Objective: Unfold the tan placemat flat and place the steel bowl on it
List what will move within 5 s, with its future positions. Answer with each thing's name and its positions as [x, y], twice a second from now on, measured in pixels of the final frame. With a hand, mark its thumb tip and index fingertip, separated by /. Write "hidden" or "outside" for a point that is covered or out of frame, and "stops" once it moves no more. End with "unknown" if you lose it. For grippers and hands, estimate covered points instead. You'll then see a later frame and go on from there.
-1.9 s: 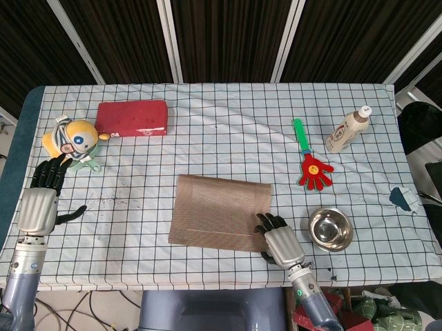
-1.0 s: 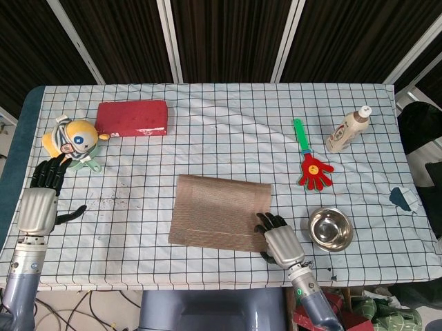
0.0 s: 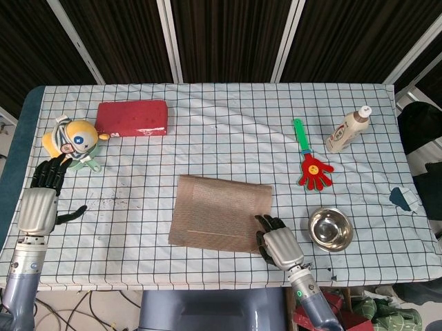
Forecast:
tan placemat: [221, 214] [220, 216] [220, 213] [222, 193] [226, 182] stops
right robot hand: [260, 247]/[259, 243] [256, 239]/[256, 235] [262, 189]/[262, 183] [267, 146]/[268, 139] [264, 130]/[269, 109] [255, 155]/[265, 114] [259, 215]/[252, 177] [272, 244]/[262, 207] [264, 251]/[253, 214] stops

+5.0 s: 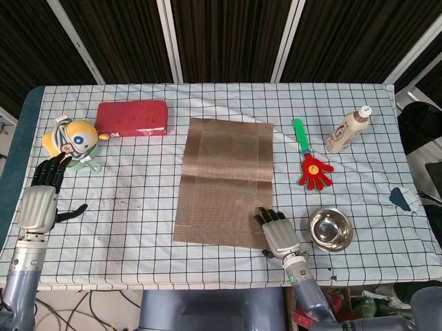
tan placemat: [226, 183] [225, 182] [224, 181] [223, 182] [219, 185] [219, 193] [224, 198] [236, 196] [246, 192] [260, 188] [268, 185]
right robot hand: [263, 251]/[255, 217] [259, 245]/[252, 222] [255, 240]/[253, 231] [248, 240]/[247, 236] [229, 247]/[228, 243] [225, 255]/[224, 251] [239, 253]/[238, 249] [271, 233]/[270, 228] [295, 214]/[294, 207] [313, 194]/[311, 183] [315, 185]/[314, 173]

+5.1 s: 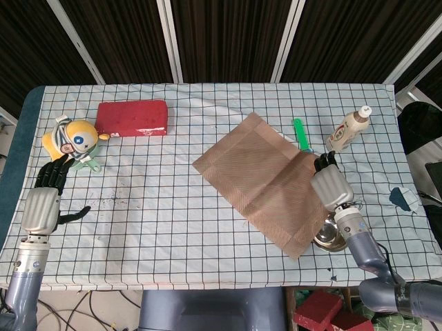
left robot hand: [90, 208]/[75, 159] [90, 208]/[76, 159] [98, 208]/[92, 159] [130, 192]/[139, 147] [157, 175]/[176, 135] [176, 159]/[198, 127] [194, 162]/[210, 139] [198, 163]/[214, 142] [199, 164]/[214, 145] [202, 165]/[215, 148] [203, 165]/[214, 152]
right robot hand: [316, 183]/[315, 171] [323, 192]/[316, 157] [359, 203]/[360, 154] [388, 205]/[408, 157] [402, 205]/[434, 157] [407, 203]/[441, 160] [409, 202]/[441, 162] [409, 201]/[441, 162] [409, 200]/[441, 162] stops

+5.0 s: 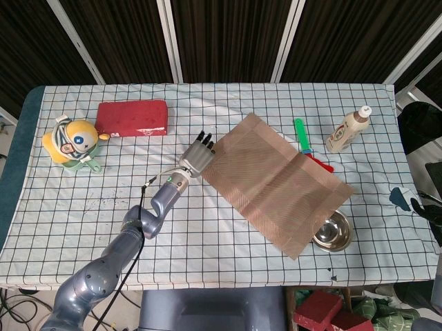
tan placemat: [273, 185] [273, 185] [273, 185] [274, 185] [272, 187] [269, 193] [249, 201] [240, 206] [233, 212] [229, 217] [224, 223]
left robot hand: [203, 165]/[214, 152] [204, 163]/[214, 152] [209, 161]/[218, 150] [211, 161]/[221, 150] [207, 165]/[216, 155] [202, 194]/[211, 185] [182, 210]/[192, 200] [175, 228]/[185, 218] [170, 242]/[180, 232] [167, 251]/[177, 242] [161, 256]/[171, 246]
right robot hand: [412, 199]/[441, 162] [412, 199]/[441, 162] [411, 199]/[441, 162] [410, 199]/[441, 162] [409, 200]/[441, 162] [405, 201]/[441, 162] stops

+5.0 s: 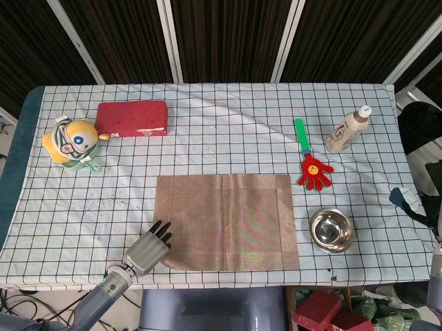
steel bowl: [331, 230] [331, 230] [331, 230] [331, 230] [331, 230] [331, 230] [331, 230] [331, 230] [331, 230] [329, 222] [313, 203]
left robot hand: [161, 256]/[171, 246] [156, 261]/[168, 248] [146, 258]/[167, 224] [127, 232]/[138, 189] [106, 218]/[110, 175] [109, 216]/[108, 173] [109, 215]/[106, 171] [110, 215]/[106, 170] stops
right robot hand: [403, 202]/[439, 164] [402, 202]/[435, 163] [399, 204]/[428, 164] [384, 213]/[411, 169] [354, 230]/[364, 187] [334, 244]/[340, 210] [321, 251]/[326, 221] [321, 253]/[327, 222] [330, 252]/[334, 223] [329, 243]/[333, 225] [314, 228]/[316, 210]

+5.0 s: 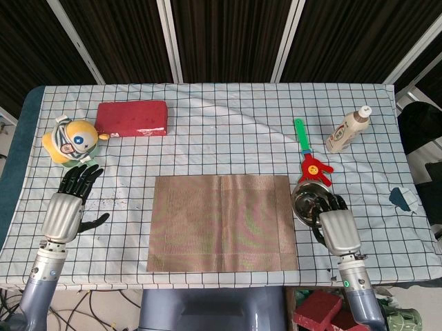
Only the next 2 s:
steel bowl: [313, 203] [264, 201] [236, 209] [232, 215] [231, 217]
left robot hand: [108, 214]/[103, 170] [106, 212]/[98, 167] [102, 209]/[92, 163] stops
right robot hand: [314, 228]/[316, 210] [271, 221]/[268, 205] [246, 228]/[240, 209] [250, 234]/[240, 203] [288, 229]/[281, 189]

